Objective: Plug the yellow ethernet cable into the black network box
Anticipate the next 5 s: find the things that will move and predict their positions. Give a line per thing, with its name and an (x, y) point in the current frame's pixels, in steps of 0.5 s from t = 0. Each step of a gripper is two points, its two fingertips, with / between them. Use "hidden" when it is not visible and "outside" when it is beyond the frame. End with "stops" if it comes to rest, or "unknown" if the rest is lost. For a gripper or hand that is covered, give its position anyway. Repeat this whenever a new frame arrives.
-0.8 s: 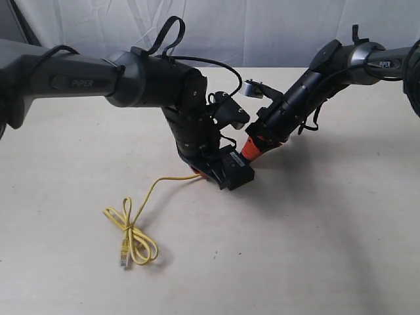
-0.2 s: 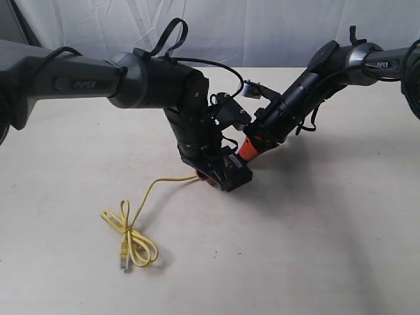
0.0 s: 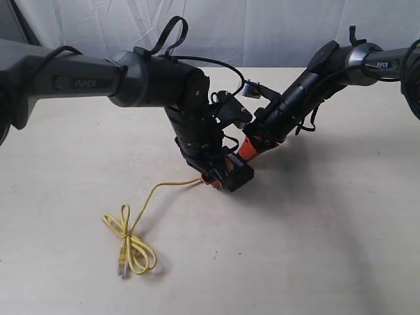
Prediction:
robot's left gripper: (202, 161)/(221, 187) (190, 164)/(207, 193) (186, 142)/(205, 171) (130, 115)/(132, 118) (88, 104)/(89, 104) (51, 100)/(52, 100) outside outside outside outside outside
robot's right gripper: (237, 161)/(237, 161) (235, 160)/(235, 160) (248, 157)/(248, 157) (303, 99)/(303, 99) (354, 89)/(354, 89) (410, 85)/(410, 85) outside outside outside stops

